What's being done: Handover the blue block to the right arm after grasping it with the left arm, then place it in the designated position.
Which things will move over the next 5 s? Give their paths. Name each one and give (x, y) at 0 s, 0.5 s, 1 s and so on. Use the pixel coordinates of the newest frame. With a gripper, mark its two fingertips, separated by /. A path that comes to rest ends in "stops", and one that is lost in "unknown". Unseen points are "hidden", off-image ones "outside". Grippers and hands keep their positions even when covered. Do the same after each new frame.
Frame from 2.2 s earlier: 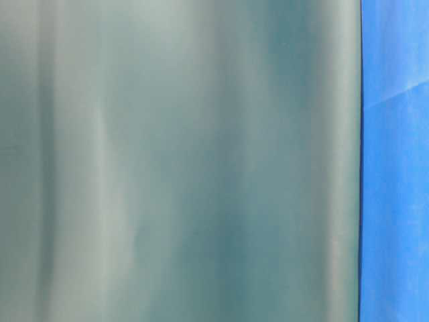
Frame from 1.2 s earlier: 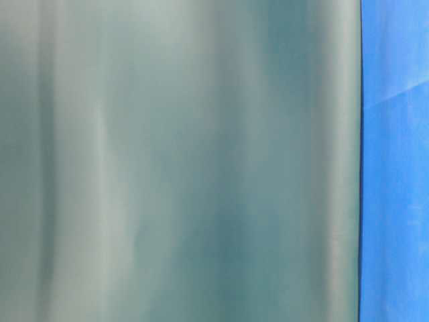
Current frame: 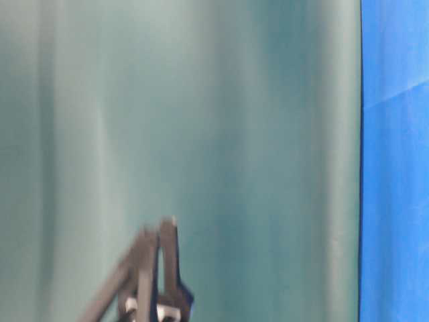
left gripper: (151, 229)/(170, 219) (174, 127)/(188, 138) (231, 139)/(234, 146) (295, 167)/(291, 161) (293, 168)/(290, 161) (293, 168)/(290, 161) (306, 174)/(303, 166) (370, 182)/(365, 174) (421, 185)/(419, 179) outside outside

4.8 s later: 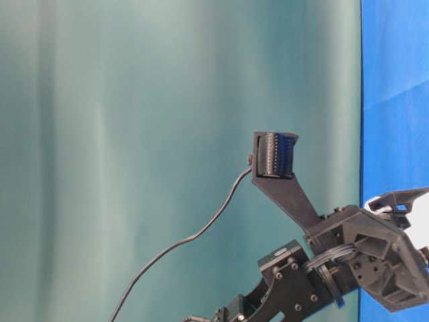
blue block: hidden hidden (426, 198) (299, 204) (228, 208) (214, 209) (214, 209) (212, 207) (169, 213) (131, 231) (125, 236)
left gripper: outside outside (428, 210)/(428, 203) (318, 210)/(312, 203) (252, 211)/(246, 204) (237, 211)/(233, 205) (237, 211)/(233, 205) (234, 208)/(231, 202) (187, 208)/(190, 208) (141, 221)/(156, 225) (133, 227)/(151, 229)

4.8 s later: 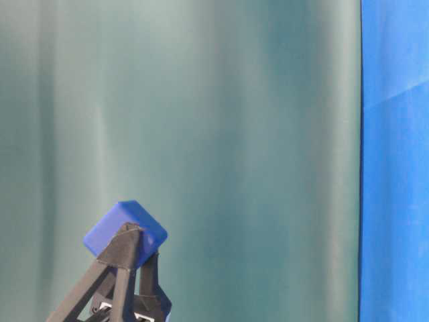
right gripper: outside outside outside outside outside outside outside outside (66, 47)/(134, 40) (73, 156)/(143, 142) (81, 245)/(153, 235)

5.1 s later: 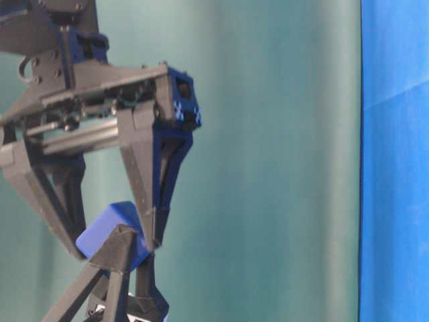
blue block: (117, 238) (115, 239) (116, 240) (116, 241) (117, 240) (116, 185) (99, 87) (96, 44) (100, 34) (113, 22) (121, 16)
left gripper: (127, 228)/(147, 231) (126, 229)/(147, 232) (126, 230)/(147, 233) (125, 230)/(147, 233) (121, 233)/(148, 233) (110, 248)/(143, 237) (108, 261)/(140, 244) (111, 265)/(142, 247) stops
right gripper: (82, 258)/(153, 249) (82, 271)/(155, 264) (84, 271)/(159, 263) (85, 271)/(161, 263) (87, 270)/(161, 263) (91, 218)/(158, 204) (77, 125)/(138, 102) (75, 84)/(132, 57) (86, 74)/(125, 46) (114, 54)/(115, 28) (126, 48)/(118, 23)

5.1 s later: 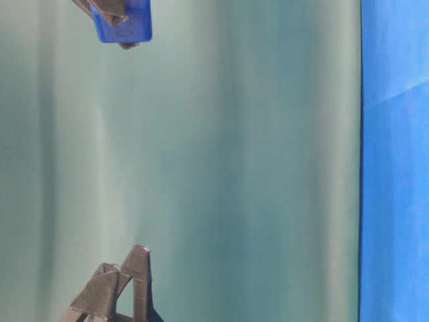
blue block: (122, 15) (123, 15) (128, 13) (163, 7) (196, 0) (202, 1) (210, 1) (245, 21) (284, 49) hidden hidden
left gripper: (111, 266)/(141, 247) (111, 266)/(141, 247) (111, 266)/(141, 247) (111, 266)/(141, 247) (111, 266)/(141, 247) (111, 266)/(141, 247) (113, 265)/(143, 246) (115, 266)/(145, 247) (119, 266)/(148, 247) stops
right gripper: (128, 48)/(119, 23) (129, 47)/(120, 23) (134, 45)/(125, 21) (171, 26)/(162, 10) (206, 5)/(200, 0) (213, 9)/(207, 0) (220, 10)/(214, 0) (251, 49)/(255, 31) (306, 108)/(317, 96) (353, 153)/(360, 148) (400, 197)/(403, 200)

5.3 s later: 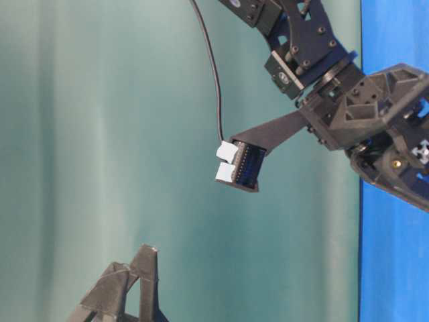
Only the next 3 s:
right gripper: (428, 225)/(428, 231) (424, 215)/(427, 221) (418, 206)/(425, 210) (382, 184)/(391, 186) (243, 116)/(245, 111) (188, 79)/(180, 63) (165, 93)/(156, 75)

